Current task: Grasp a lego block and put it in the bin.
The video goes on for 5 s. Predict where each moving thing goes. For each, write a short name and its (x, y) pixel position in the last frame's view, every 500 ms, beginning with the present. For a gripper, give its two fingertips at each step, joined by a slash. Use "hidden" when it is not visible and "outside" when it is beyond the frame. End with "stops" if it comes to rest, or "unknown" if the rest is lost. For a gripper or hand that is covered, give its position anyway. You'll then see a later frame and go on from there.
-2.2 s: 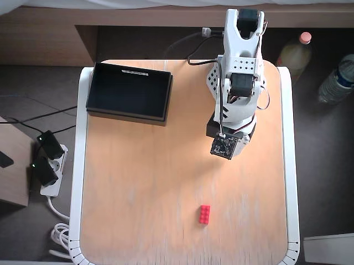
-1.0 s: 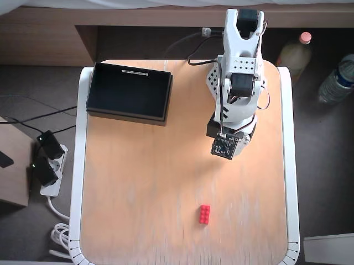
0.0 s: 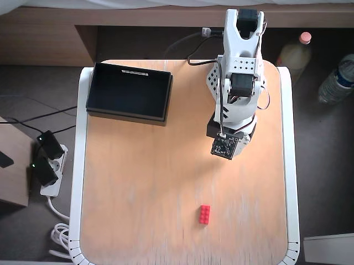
white robot gripper: (226, 151)/(230, 153) (226, 150)/(231, 151) (227, 146)/(232, 147) (221, 160)/(230, 161) (213, 178)/(226, 181) (207, 195)/(223, 197) (204, 202)/(220, 205) (200, 208)/(216, 212) (197, 210)/(212, 214) (192, 205)/(205, 208) (187, 199)/(198, 203)

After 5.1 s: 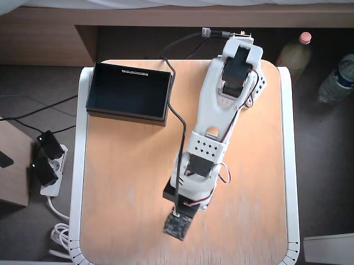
white robot gripper: (186, 198)/(197, 202) (168, 161)/(175, 168) (150, 125)/(153, 134) (132, 88)/(131, 100) (132, 86)/(132, 98) (131, 85)/(130, 98) (126, 86)/(125, 100) (127, 105)/(128, 115) (154, 145)/(159, 149) (192, 165)/(199, 166) (209, 166)/(215, 167)

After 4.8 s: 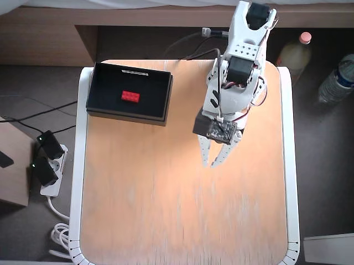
white robot gripper: (205, 166)/(212, 167) (215, 166)/(221, 167) (221, 163)/(227, 164) (223, 156)/(228, 157) (224, 150)/(228, 151) stops

